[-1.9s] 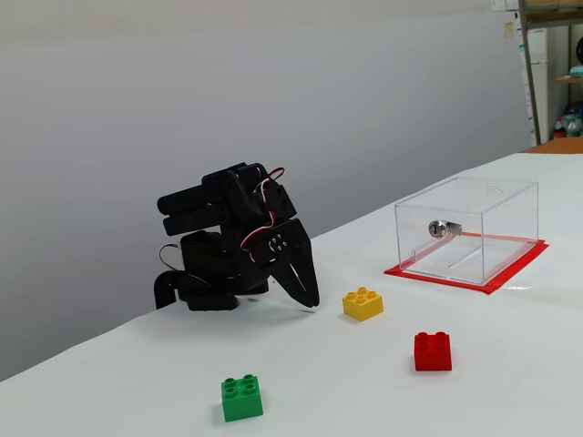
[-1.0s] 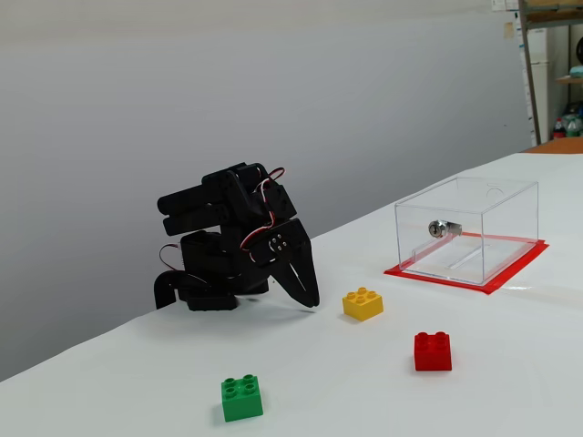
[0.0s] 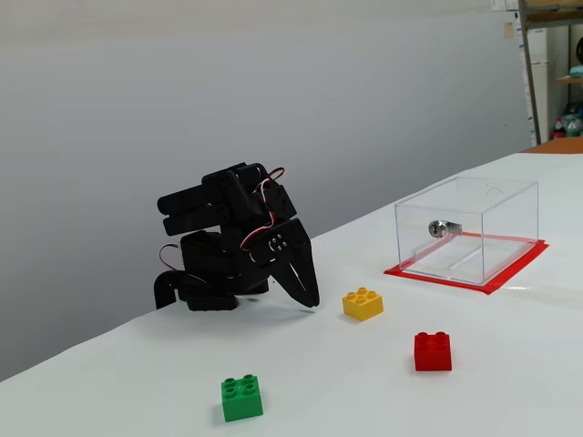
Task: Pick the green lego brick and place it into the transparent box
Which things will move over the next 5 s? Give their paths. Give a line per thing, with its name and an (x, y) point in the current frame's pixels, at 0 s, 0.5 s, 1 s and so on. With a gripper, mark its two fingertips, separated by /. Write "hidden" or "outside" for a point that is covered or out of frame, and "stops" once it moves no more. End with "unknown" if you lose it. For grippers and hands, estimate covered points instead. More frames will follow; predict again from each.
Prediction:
gripper: (311, 316)/(311, 316) (311, 316)/(311, 316) (311, 316)/(311, 316) (311, 316)/(311, 316) (313, 312)/(313, 312) (308, 282)/(308, 282) (286, 270)/(286, 270) (259, 289)/(259, 289) (247, 340)/(247, 340) (248, 361)/(244, 361) (251, 373)/(178, 387)

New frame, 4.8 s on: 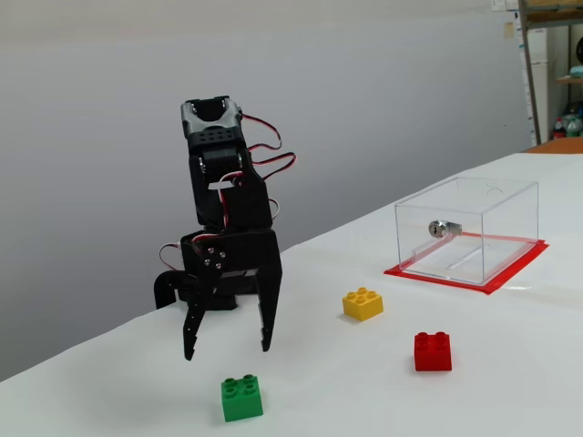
green lego brick: (241, 398) (241, 398) (241, 398) (242, 387) (242, 360) (242, 332) (292, 274) (342, 216) (387, 171) (407, 156) (425, 169)
gripper: (249, 363)/(186, 375) (253, 387)/(178, 402) (256, 404)/(182, 418) (256, 405)/(186, 418) (254, 406)/(223, 412) (247, 357)/(214, 363) (280, 292)/(249, 300) (347, 237)/(323, 245) (400, 190)/(389, 196) (413, 173)/(414, 177) (414, 194)/(421, 198)

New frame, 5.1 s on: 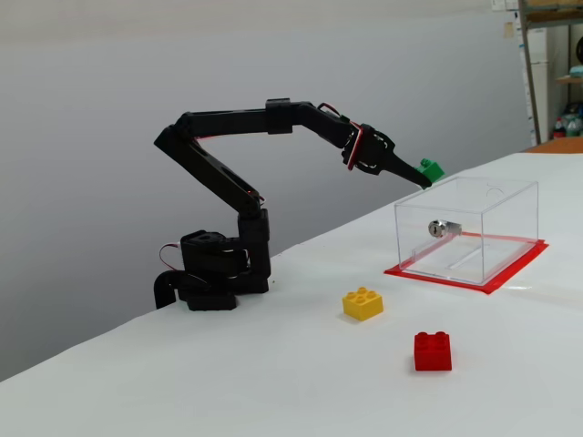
green lego brick: (429, 173) (446, 175) (463, 177) (472, 242) (480, 245) (486, 247) stops
gripper: (417, 193)/(423, 197) (429, 195)/(437, 199) (443, 196)/(452, 200) (443, 197)/(460, 203) (443, 197)/(460, 203) (441, 196)/(442, 196) (450, 179)/(450, 179) (429, 193)/(429, 193) (400, 205)/(400, 205) (368, 221)/(368, 221) (354, 251)/(354, 251)

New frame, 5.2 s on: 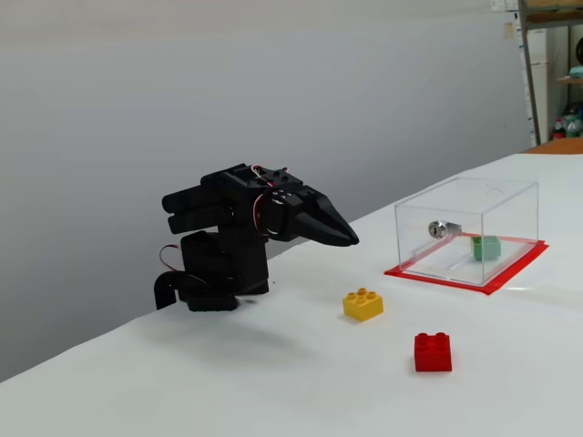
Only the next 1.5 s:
gripper: (355, 262)/(355, 262) (351, 295)/(351, 295) (314, 317)/(314, 317) (308, 318)/(308, 318)

